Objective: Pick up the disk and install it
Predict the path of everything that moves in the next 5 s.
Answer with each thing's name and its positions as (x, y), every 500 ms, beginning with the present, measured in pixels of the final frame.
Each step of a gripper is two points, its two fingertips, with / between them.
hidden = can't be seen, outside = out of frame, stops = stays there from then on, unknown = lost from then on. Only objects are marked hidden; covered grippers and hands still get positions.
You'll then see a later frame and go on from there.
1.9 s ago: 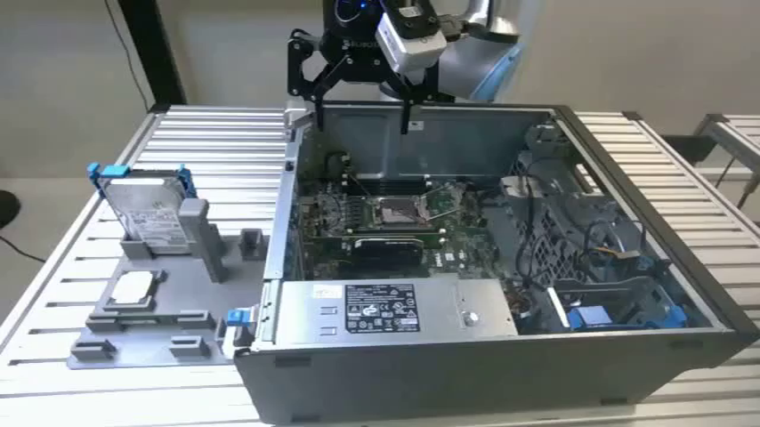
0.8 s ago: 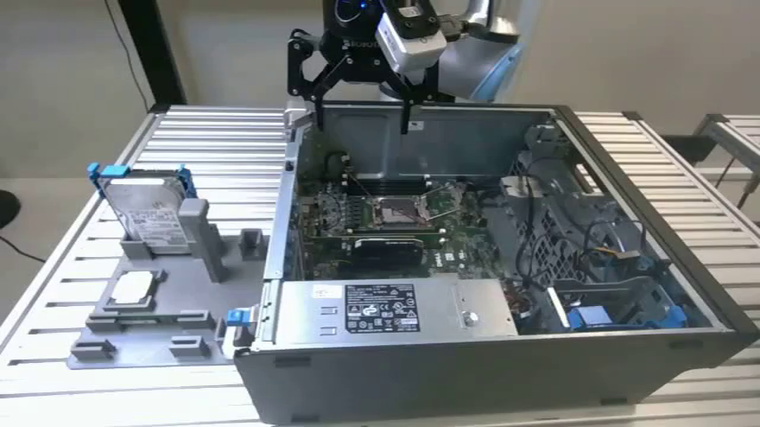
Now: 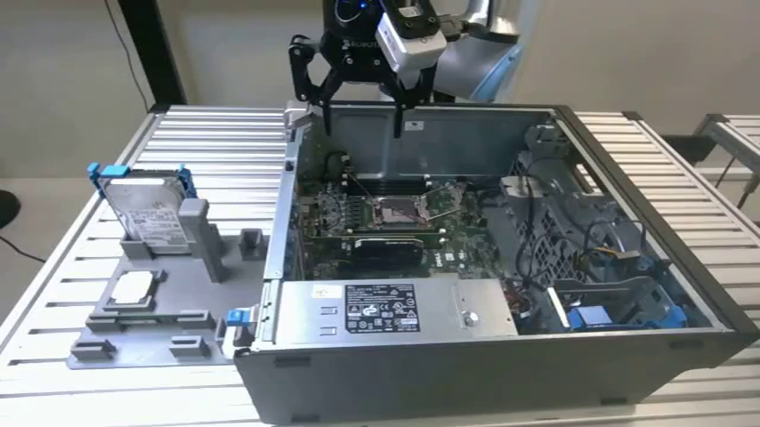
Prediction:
gripper: (366, 137)/(366, 137) (366, 137)/(366, 137) (366, 137)/(366, 137) (366, 137)/(366, 137) (366, 137)/(366, 137) (364, 135)/(364, 135) (355, 129)/(355, 129) (343, 127)/(343, 127) (340, 126)/(340, 126) (336, 126)/(336, 126) (327, 126)/(327, 126)

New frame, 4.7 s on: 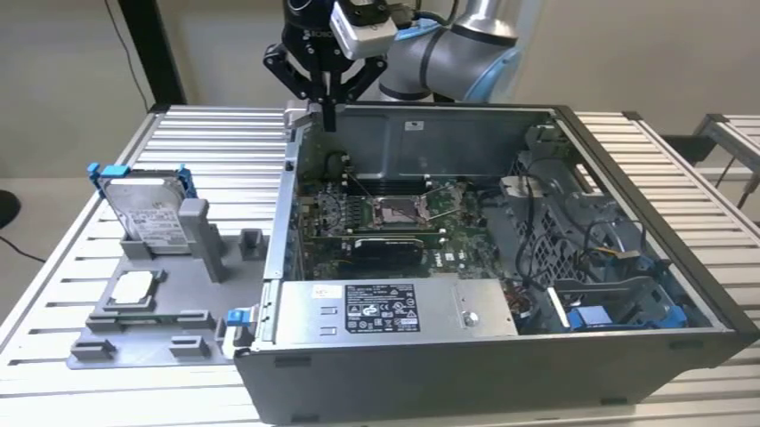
gripper: (333, 126)/(333, 126) (322, 126)/(322, 126) (307, 127)/(307, 127) (292, 128)/(292, 128) (277, 129)/(277, 129) (262, 130)/(262, 130) (250, 130)/(250, 130) (241, 130)/(241, 130) (231, 131)/(231, 131) (221, 131)/(221, 131) (209, 131)/(209, 131)

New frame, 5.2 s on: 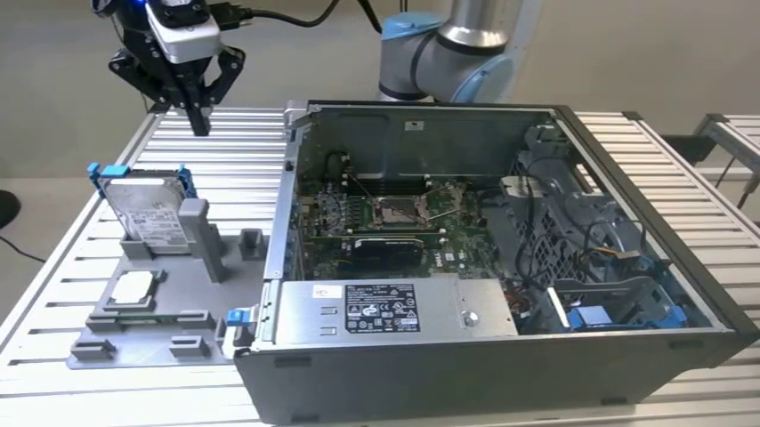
gripper: (204, 131)/(204, 131) (192, 131)/(192, 131) (176, 131)/(176, 131) (159, 131)/(159, 131) (140, 131)/(140, 131) (130, 131)/(130, 131) (121, 132)/(121, 132) (112, 132)/(112, 132) (105, 133)/(105, 133) (98, 133)/(98, 133) (96, 135)/(96, 135)

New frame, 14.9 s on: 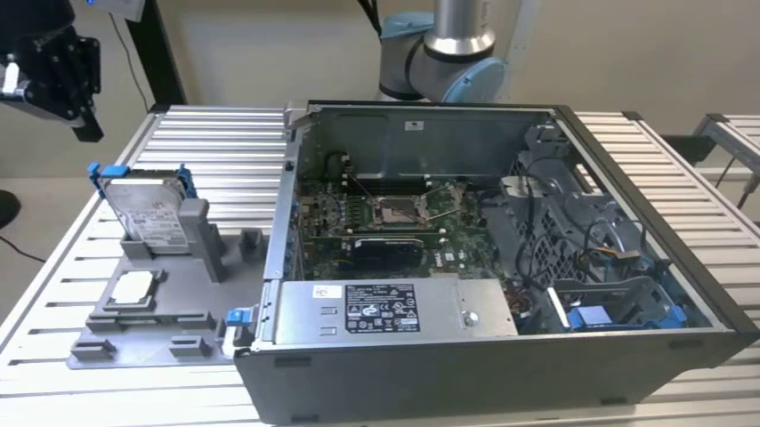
gripper: (92, 139)/(92, 139) (93, 140)/(93, 140) (94, 141)/(94, 141) (95, 143)/(95, 143) (94, 145)/(94, 145) (94, 145)/(94, 145) (98, 125)/(83, 154) (100, 114)/(77, 159) (100, 114)/(77, 159) (100, 114)/(77, 160) (105, 119)/(78, 164)

